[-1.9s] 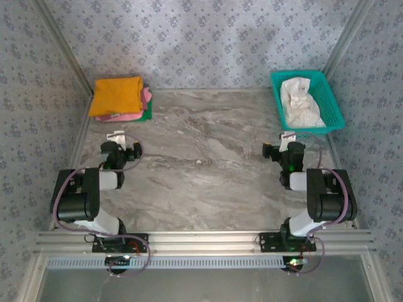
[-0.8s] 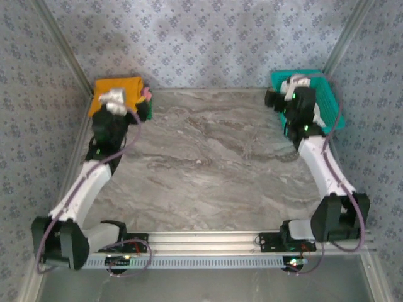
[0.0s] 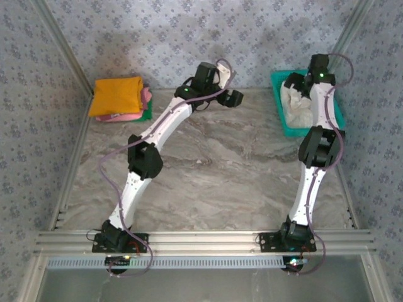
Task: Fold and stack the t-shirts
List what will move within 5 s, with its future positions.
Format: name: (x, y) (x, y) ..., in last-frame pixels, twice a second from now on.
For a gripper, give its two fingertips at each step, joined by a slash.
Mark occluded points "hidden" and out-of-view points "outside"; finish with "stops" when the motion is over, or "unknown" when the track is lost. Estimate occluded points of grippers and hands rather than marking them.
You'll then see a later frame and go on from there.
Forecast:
white t-shirt: (300, 104) (299, 104) (303, 96) (273, 96) (240, 106) (237, 117) (234, 129) (224, 137) (201, 145) stops
teal plastic basket: (307, 103) (307, 103) (307, 103) (305, 103) (302, 104) (302, 104) (302, 104) (298, 106) (295, 112) stops
robot's left gripper: (225, 89)/(241, 96) (236, 105)/(250, 113) (233, 103)/(248, 111) (192, 99)/(210, 109) (173, 120)/(192, 126) (182, 123)/(199, 127) (202, 138)/(214, 141) (178, 139)/(178, 139) (152, 141)/(166, 143) (168, 145)/(184, 149) (182, 165)/(191, 168)
robot's right gripper: (290, 85)/(309, 94) (293, 103)/(300, 108) (303, 87)/(304, 87) (283, 44)/(284, 44) (215, 86)/(232, 86) (261, 88)/(279, 94) (293, 120)/(306, 129) (305, 117)/(318, 127) (308, 114)/(323, 125) (247, 115)/(263, 119) (243, 148)/(256, 150)

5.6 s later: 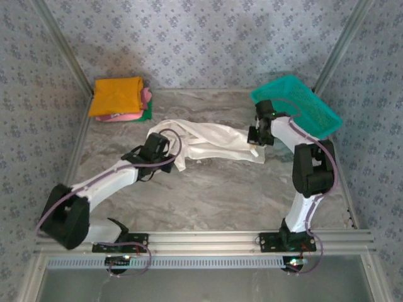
white t-shirt: (203, 142) (218, 140) (214, 133) (207, 137) (207, 137) (206, 136) (200, 128) (196, 130) (195, 143) stops
robot's left gripper: (169, 158)/(170, 158) (141, 158)/(141, 158) (131, 148)/(132, 148) (137, 151)/(138, 151) (138, 152)/(138, 152) (139, 152)/(139, 152) (131, 133)/(132, 133) (115, 85)/(115, 85) (87, 119)/(87, 119) (126, 77)/(126, 77) (128, 69)/(148, 70)
robot's right gripper: (254, 143)/(255, 143) (266, 98)/(266, 98) (262, 85)/(270, 87) (251, 123)/(266, 127) (248, 151)/(262, 155) (254, 148)/(255, 148) (262, 114)/(263, 114) (294, 68)/(294, 68) (314, 103)/(315, 103) (274, 75)/(274, 75) (251, 70)/(265, 75)

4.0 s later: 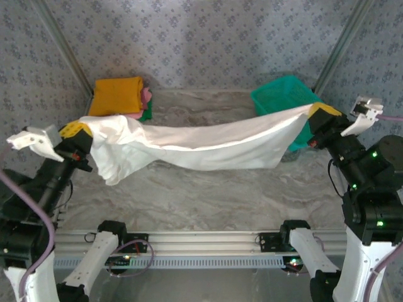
white t-shirt: (195, 143) (194, 143) (193, 143) (192, 143) (192, 143) (192, 143) (192, 143) (192, 143) (193, 147) (194, 154) (195, 160)
teal plastic basket: (295, 112) (295, 112) (295, 112) (295, 112) (295, 112) (295, 112) (302, 109) (309, 106) stops
robot's left gripper: (87, 119)/(87, 119) (125, 77)/(125, 77) (128, 69)/(148, 70) (163, 103)/(184, 110) (150, 130)/(171, 136) (160, 133)/(180, 138) (161, 134)/(180, 138) (161, 134)/(180, 138) (152, 151)/(155, 150) (162, 161)/(164, 160) (161, 183)/(164, 182)
robot's right gripper: (314, 103)/(315, 103) (275, 75)/(275, 75) (250, 70)/(264, 75) (275, 110)/(285, 115) (258, 105)/(272, 107) (257, 106)/(257, 106) (261, 99)/(261, 99) (267, 88)/(268, 88) (242, 122)/(242, 122) (244, 151)/(244, 151) (252, 178)/(253, 178)

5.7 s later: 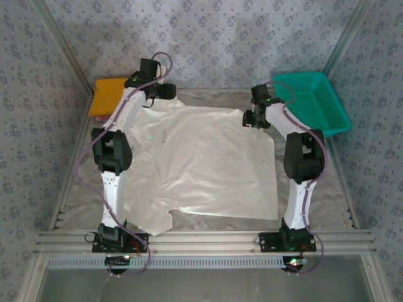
white t-shirt: (196, 162) (196, 162) (198, 160) (200, 157) (201, 155) (201, 155) (202, 153) (203, 146) (203, 140) stops
robot's left gripper: (157, 91)/(171, 92) (165, 94)/(179, 96) (165, 98)/(179, 100) (152, 97)/(168, 97) (114, 99)/(135, 94) (122, 180)/(139, 170) (153, 157)/(153, 157) (157, 139)/(157, 139) (153, 137)/(159, 135) (134, 177)/(147, 168) (147, 207)/(159, 198)
robot's right gripper: (248, 123)/(259, 125) (249, 129)/(259, 129) (257, 123)/(257, 123) (265, 101)/(272, 100) (260, 87)/(276, 86) (255, 147)/(270, 150) (244, 160)/(244, 160) (244, 144)/(244, 144) (242, 142)/(244, 143) (261, 152)/(269, 156) (262, 158)/(270, 163)

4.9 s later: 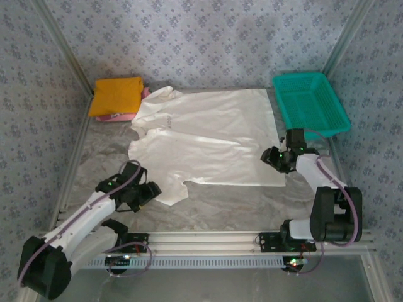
robot's left gripper: (145, 203)/(157, 193) (147, 206)/(153, 203) (161, 161)/(161, 161) (147, 192)/(160, 186) (149, 200)/(160, 192) (150, 198)/(156, 194) (162, 178)/(162, 178) (156, 183)/(166, 178) (153, 197)/(163, 191) (163, 188)/(163, 188) (170, 161)/(176, 160)
robot's right gripper: (263, 159)/(271, 164) (262, 160)/(270, 165) (265, 164)/(273, 170) (264, 164)/(272, 170) (235, 160)/(246, 162) (225, 165)/(236, 164) (225, 165)/(236, 164) (224, 164)/(235, 162) (224, 164)/(235, 163) (224, 163)/(235, 161) (224, 161)/(236, 159)

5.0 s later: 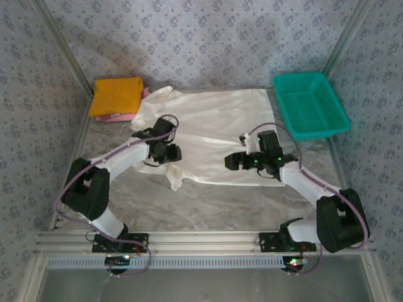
white t-shirt: (205, 137) (205, 138) (205, 138) (205, 138) (204, 138) (204, 139) (204, 140) (204, 141) (203, 147) (203, 145) (203, 138)
robot's left gripper: (170, 159)/(178, 158) (160, 167)/(168, 165) (158, 192)/(168, 187) (167, 177)/(167, 177) (150, 180)/(150, 180) (146, 183)/(146, 183) (146, 181)/(146, 181) (146, 181)/(146, 181) (142, 187)/(142, 187) (143, 168)/(143, 168) (149, 148)/(149, 148)
robot's right gripper: (224, 161)/(236, 159) (224, 162)/(235, 160) (222, 162)/(234, 160) (232, 158)/(246, 158) (280, 171)/(293, 184) (271, 175)/(280, 186) (274, 178)/(277, 182) (277, 180)/(277, 181) (281, 187)/(281, 188) (276, 177)/(277, 177) (279, 166)/(279, 166)

